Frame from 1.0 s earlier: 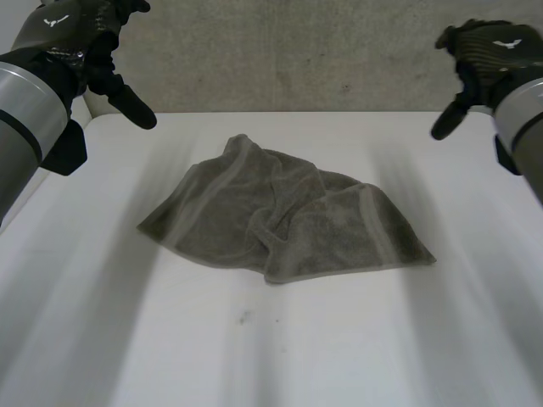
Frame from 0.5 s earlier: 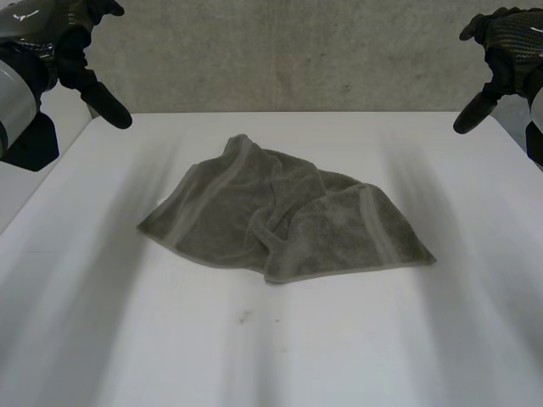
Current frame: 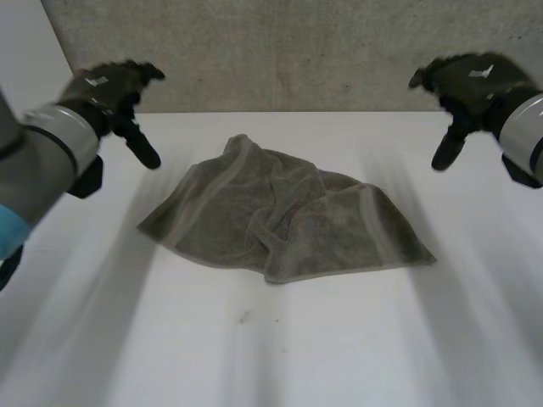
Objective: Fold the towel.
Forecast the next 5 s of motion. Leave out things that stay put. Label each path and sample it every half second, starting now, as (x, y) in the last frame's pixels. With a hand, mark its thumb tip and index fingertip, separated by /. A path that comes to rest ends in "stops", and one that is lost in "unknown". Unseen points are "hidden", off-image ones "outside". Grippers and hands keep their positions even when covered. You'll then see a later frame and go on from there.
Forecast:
gray-brown towel: (282, 215) (282, 215) (282, 215) (282, 215) (282, 215) (281, 215) (280, 215) (272, 215) (265, 216) (259, 216) (253, 209)
left robot hand: (155, 164)/(162, 76) (146, 221)/(171, 161) (155, 244)/(182, 192) (149, 237)/(173, 194) (149, 233)/(167, 202) (147, 219)/(158, 198) (144, 204)/(149, 193) (122, 207)/(129, 195) (101, 210)/(109, 196) (83, 212)/(93, 198) (83, 220)/(93, 203)
right robot hand: (438, 165)/(411, 86) (412, 240)/(383, 181) (412, 249)/(383, 194) (411, 251)/(381, 198) (411, 252)/(381, 199) (413, 247)/(383, 192) (415, 242)/(385, 185) (415, 245)/(390, 201) (414, 247)/(395, 217) (414, 248)/(400, 229) (433, 196)/(422, 181)

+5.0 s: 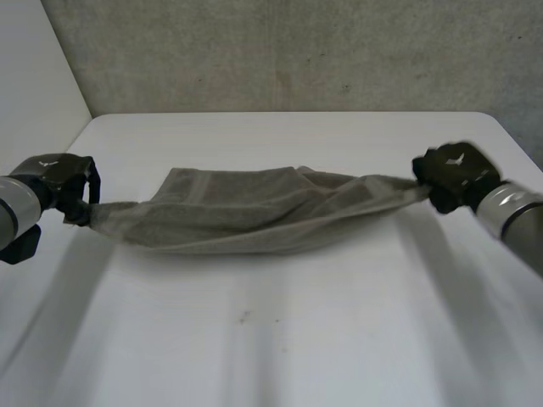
gray-brown towel: (253, 209) (293, 188) (300, 175) (272, 161) (273, 234) (293, 223) (293, 220) (293, 220) (294, 223) (295, 227) (295, 229)
left robot hand: (83, 220)/(93, 203) (24, 129)/(32, 105) (91, 120)/(96, 103) (102, 173)/(106, 158) (62, 256)/(67, 237) (127, 189)/(131, 176) (152, 181)/(141, 122) (141, 229)/(137, 164) (139, 239)/(135, 170) stops
right robot hand: (433, 196)/(422, 181) (541, 66)/(538, 48) (492, 67)/(480, 52) (443, 165)/(430, 148) (472, 269)/(448, 254) (431, 203)/(417, 188) (428, 192)/(406, 137) (445, 246)/(423, 202) (374, 255)/(354, 221) (281, 253)/(264, 229) (226, 252)/(210, 233)

